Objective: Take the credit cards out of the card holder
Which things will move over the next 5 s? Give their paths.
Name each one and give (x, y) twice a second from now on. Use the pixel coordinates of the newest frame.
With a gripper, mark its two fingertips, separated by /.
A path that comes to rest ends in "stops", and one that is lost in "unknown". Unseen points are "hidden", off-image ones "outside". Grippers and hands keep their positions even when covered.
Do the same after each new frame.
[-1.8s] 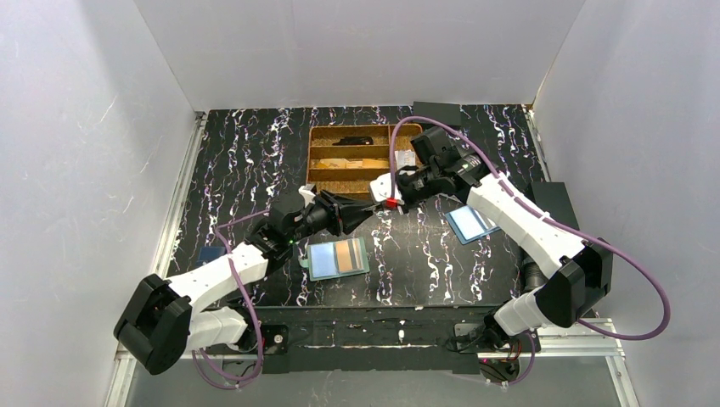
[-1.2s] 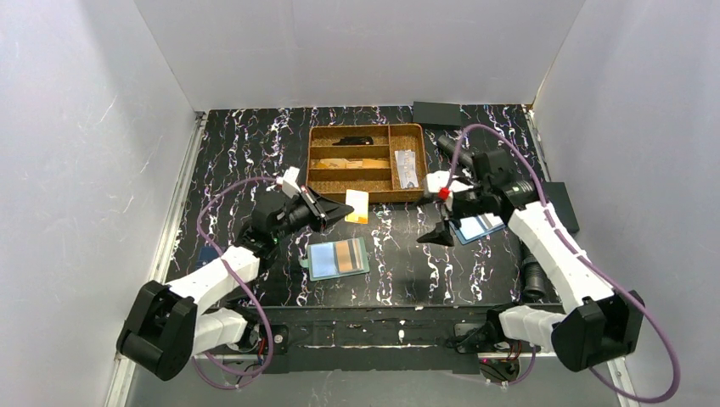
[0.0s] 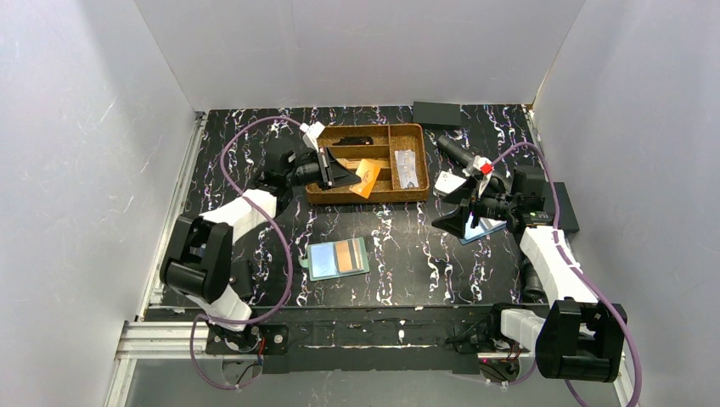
orange credit card: (366, 178) (358, 157) (345, 152) (352, 157) (353, 160) stops
robot's left gripper: (360, 178)/(360, 178) (354, 156)/(354, 156) (342, 150)/(342, 150) (351, 153)/(351, 153) (352, 158)/(352, 158) (347, 142)/(349, 149) (310, 136)/(334, 146) (313, 223)/(330, 220) (328, 254)/(343, 252) (327, 262)/(346, 260) (331, 258)/(354, 257)
robot's right gripper: (432, 222)/(442, 199) (433, 221)/(443, 199) (433, 221)/(442, 199) (433, 221)/(442, 199) (434, 221)/(443, 199) (435, 219)/(444, 197) (435, 220)/(445, 198) (434, 225)/(444, 204) (394, 239)/(399, 223) (379, 229)/(380, 227) (372, 234)/(375, 232)

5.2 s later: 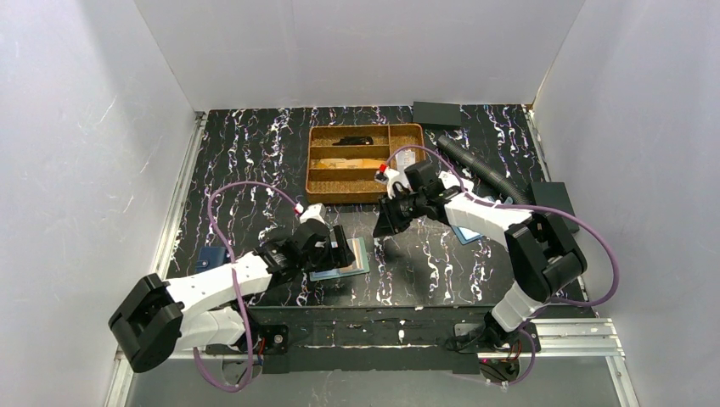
robot's left gripper: (331, 259)/(353, 257) (327, 263)/(350, 263) (331, 258)/(354, 257) (331, 257)/(352, 257) (332, 256)/(351, 254) (334, 255)/(352, 253) (334, 257)/(352, 254) (333, 259)/(353, 256) (333, 259)/(351, 257) (332, 261)/(343, 260) (325, 262)/(333, 260)
robot's right gripper: (373, 234)/(376, 232) (387, 240)/(387, 235) (386, 245)/(387, 240) (355, 234)/(362, 227) (345, 238)/(353, 232) (345, 241)/(352, 235) (344, 243)/(351, 237) (342, 243)/(348, 239) (338, 244)/(343, 242) (334, 244)/(338, 242) (339, 246)/(343, 244)

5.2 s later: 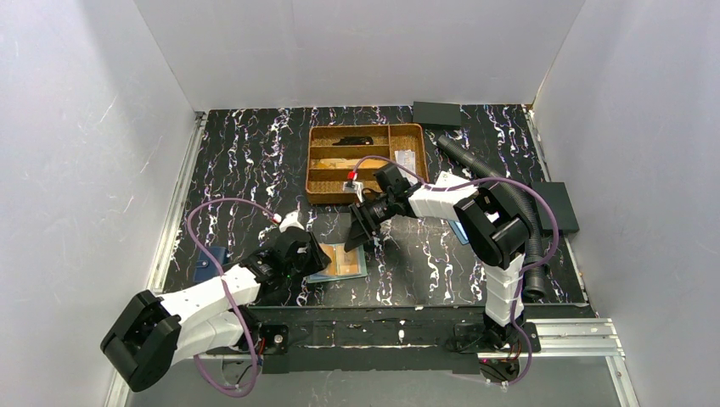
green card holder: (335, 262) (336, 259) (337, 255) (338, 251) (339, 248) (340, 245) (340, 243) (339, 242) (338, 244) (339, 248) (340, 252)
orange credit card: (349, 260) (350, 256) (351, 253) (352, 249) (352, 245) (352, 241) (352, 239) (352, 239) (350, 241) (349, 244) (349, 246)
robot's left gripper: (324, 260)/(329, 259) (322, 256)/(327, 255) (326, 254)/(326, 254) (334, 243)/(334, 243) (335, 237)/(335, 237) (336, 236)/(336, 236) (337, 234)/(337, 234) (336, 236)/(336, 236) stops
robot's right gripper: (344, 250)/(348, 246) (346, 252)/(350, 248) (347, 253)/(350, 248) (347, 243)/(348, 239) (349, 237)/(350, 236) (347, 235)/(348, 234) (347, 234)/(348, 234) (347, 234)/(347, 234) (347, 234)/(347, 234) (349, 238)/(349, 238) (350, 241)/(350, 241)

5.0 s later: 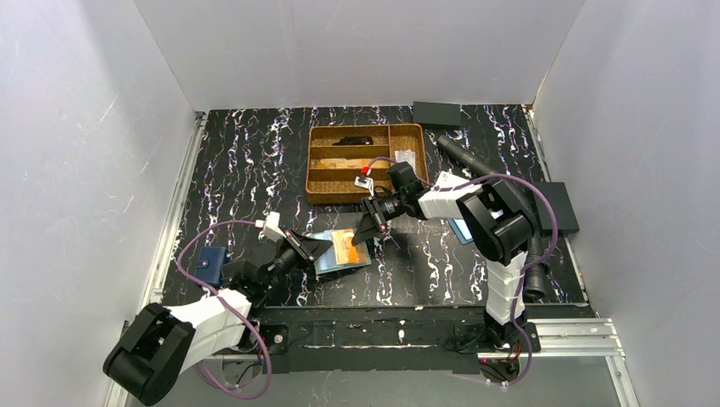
orange credit card: (349, 246) (353, 247) (358, 244) (371, 244) (379, 243) (387, 225) (392, 190) (389, 174) (384, 177) (384, 175) (371, 170)
robot's left gripper: (331, 241)/(331, 241) (326, 246)/(326, 246) (318, 257)/(323, 254) (299, 252)/(321, 244) (326, 238)/(343, 245) (346, 213)/(361, 221) (361, 197)/(372, 201) (366, 194)/(376, 194) (374, 191)/(380, 188) stops
robot's right gripper: (352, 243)/(352, 243) (359, 243)/(359, 243) (366, 239)/(366, 239) (378, 236)/(378, 236) (386, 242)/(386, 242) (395, 213)/(395, 213) (399, 184)/(399, 184) (395, 175)/(395, 175) (392, 174)/(392, 174) (392, 174)/(392, 174) (392, 179)/(395, 180)

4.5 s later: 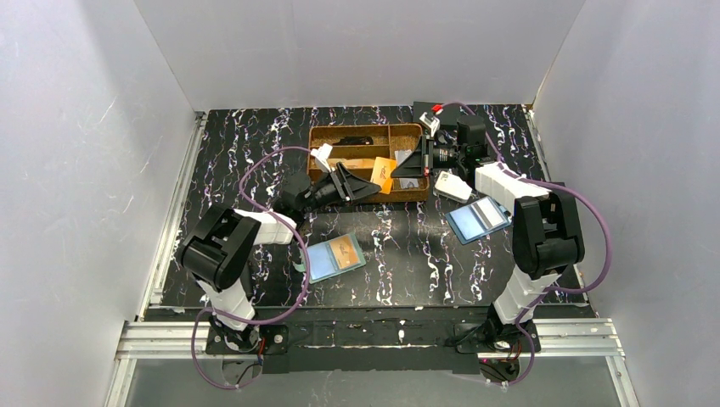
orange credit card: (384, 175) (371, 169) (358, 164) (349, 157) (354, 153) (354, 155) (357, 160) stops
robot's left gripper: (377, 190)/(380, 188) (381, 190)/(381, 190) (356, 188)/(356, 188) (336, 155)/(336, 155) (342, 154)/(342, 154) (347, 151)/(347, 151) (349, 157)/(349, 157) (346, 149)/(347, 153) (325, 143)/(340, 154) (317, 204)/(331, 198) (319, 239)/(332, 231)
robot's right gripper: (392, 174)/(392, 174) (393, 177)/(393, 178) (398, 184)/(406, 179) (414, 209)/(422, 201) (419, 211)/(424, 202) (419, 211)/(423, 202) (419, 212)/(423, 202) (418, 212)/(422, 202) (420, 217)/(424, 207) (404, 219)/(408, 207) (371, 233)/(378, 222)

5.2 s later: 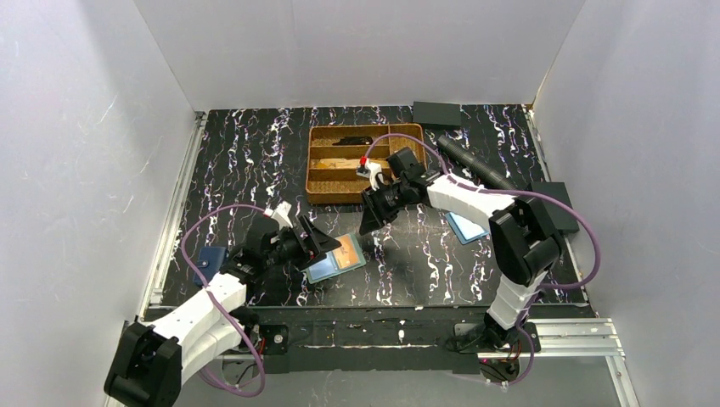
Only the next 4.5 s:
green card holder: (333, 257) (333, 257) (333, 257) (334, 257) (343, 253) (355, 249) stops
robot's left gripper: (327, 253)/(339, 244) (329, 253)/(339, 246) (329, 257)/(339, 250) (333, 256)/(341, 250) (346, 251)/(350, 248) (359, 248)/(362, 246) stops
robot's right gripper: (360, 232)/(366, 228) (353, 238)/(356, 237) (353, 243)/(356, 242) (352, 243)/(356, 242) (360, 239)/(363, 238) (375, 232)/(378, 231) (375, 234)/(379, 234) stops

